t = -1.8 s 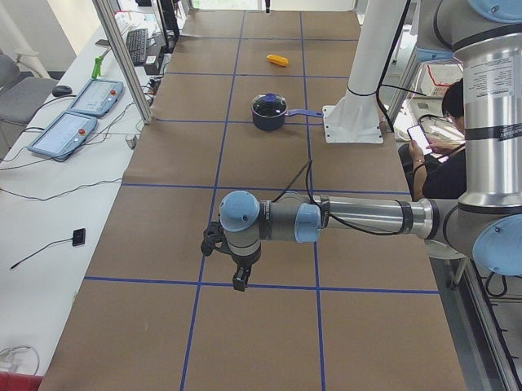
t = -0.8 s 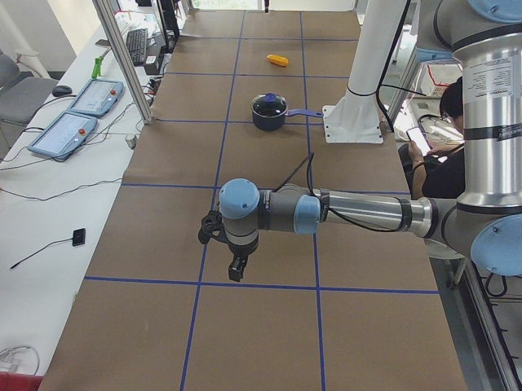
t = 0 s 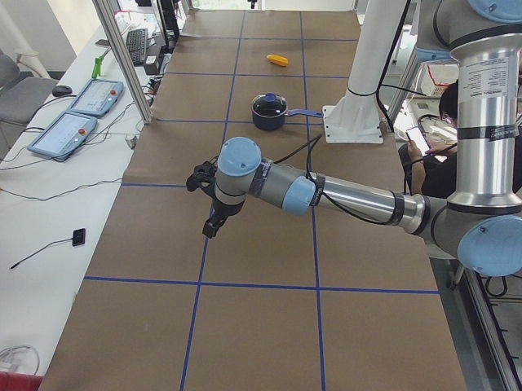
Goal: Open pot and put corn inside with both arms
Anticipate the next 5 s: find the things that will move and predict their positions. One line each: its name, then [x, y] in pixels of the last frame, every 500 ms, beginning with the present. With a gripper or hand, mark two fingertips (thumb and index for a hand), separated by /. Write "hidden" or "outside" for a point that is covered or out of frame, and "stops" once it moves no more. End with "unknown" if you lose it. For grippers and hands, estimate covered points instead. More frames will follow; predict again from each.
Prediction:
human hand on the right: [429, 151]/[431, 144] outside outside outside [436, 134]/[439, 127] outside outside outside [431, 137]/[432, 133] stops
robot's left gripper: [212, 234]/[231, 212] [215, 213]/[231, 191] [224, 164]/[232, 145] [248, 126]/[250, 110] [259, 106]/[258, 93] [264, 98]/[263, 87] [266, 100]/[265, 88] [267, 104]/[266, 93] stops

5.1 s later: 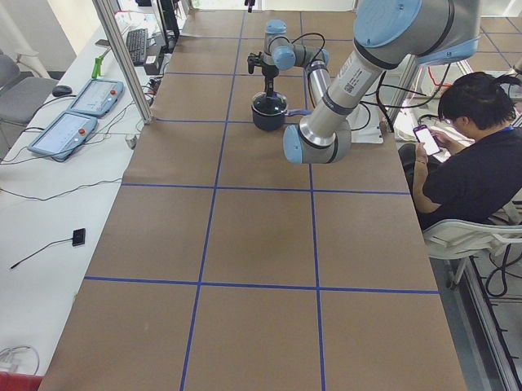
glass lid with blue knob: [269, 102] [266, 121] [263, 140] [253, 159] [228, 176] [226, 190] [233, 202] [234, 206] [234, 206] [234, 206] hidden
human hand on the left: [422, 143]/[417, 143] [421, 143]/[416, 143] [420, 143]/[414, 142] [420, 143]/[414, 142] [421, 144]/[416, 143] [423, 145]/[417, 144] [424, 147]/[419, 145] [423, 150]/[419, 147] [424, 153]/[420, 150] [424, 156]/[420, 153] [420, 150]/[416, 147]
human hand on the right: [433, 134]/[429, 129] [432, 136]/[430, 131] [431, 137]/[431, 133] [431, 138]/[432, 133] [431, 137]/[430, 133] [431, 138]/[430, 133] stops
robot's left gripper: [267, 101]/[267, 92] [270, 98]/[271, 89] [263, 128]/[268, 119] [247, 158]/[254, 149] [218, 174]/[225, 165] [218, 189]/[227, 179] [225, 199]/[234, 189] [226, 203]/[235, 192] [224, 201]/[235, 188] [210, 199]/[223, 182] [188, 229]/[204, 208]

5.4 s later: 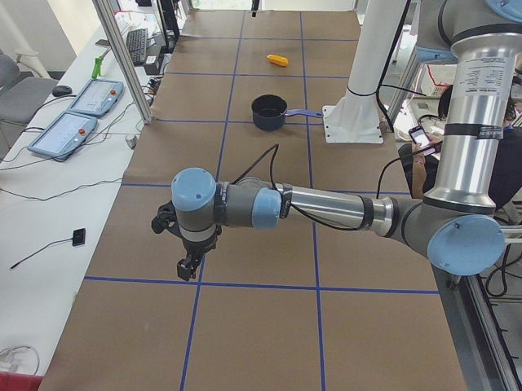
yellow corn cob: [277, 60] [277, 60] [277, 61] [275, 61] [274, 62] [268, 72] [259, 87] [263, 101] [269, 116] stops
robot's left gripper: [193, 275]/[211, 248] [201, 283]/[219, 255] [204, 282]/[223, 254] [204, 281]/[223, 254] [204, 281]/[223, 253] [204, 281]/[223, 253] [204, 280]/[222, 253] [202, 281]/[221, 253] [202, 280]/[221, 253] [205, 281]/[221, 252] [215, 287]/[228, 258]
robot's right gripper: [254, 18]/[254, 12] [268, 32]/[269, 25] [273, 55]/[275, 46] [273, 64]/[274, 57] [272, 65]/[273, 61] [256, 73]/[257, 69] [250, 89]/[251, 86] [257, 101]/[259, 96] [235, 77]/[238, 69] [222, 30]/[221, 21] [237, 2]/outside

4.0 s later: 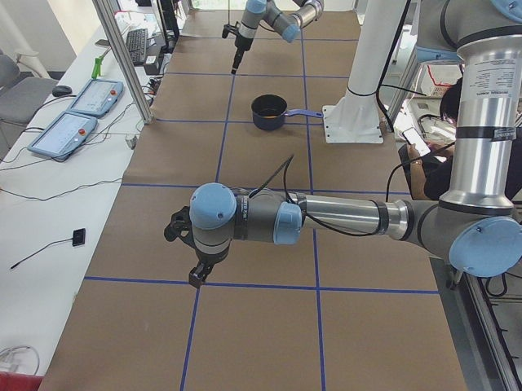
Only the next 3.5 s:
human hand on the left: [413, 147]/[408, 146] [412, 147]/[408, 146] [412, 147]/[408, 146] [412, 147]/[408, 147] [413, 147]/[408, 146] [413, 146]/[408, 145] [418, 144]/[414, 144] [429, 140]/[424, 141]
human hand on the right: [431, 148]/[427, 143] [431, 149]/[428, 143] [431, 149]/[428, 144] [431, 150]/[428, 144] [432, 145]/[429, 139] [434, 141]/[429, 134] [431, 152]/[429, 150] [424, 182]/[427, 192]
robot's left gripper: [202, 280]/[221, 252] [205, 281]/[221, 253] [215, 288]/[228, 258] [223, 293]/[235, 263] [224, 292]/[236, 262] [227, 294]/[239, 264] stops
robot's right gripper: [233, 73]/[236, 65] [222, 26]/[221, 18] [239, 0]/outside outside [262, 2]/outside [261, 3]/outside [260, 6]/outside [260, 7]/[257, 0]

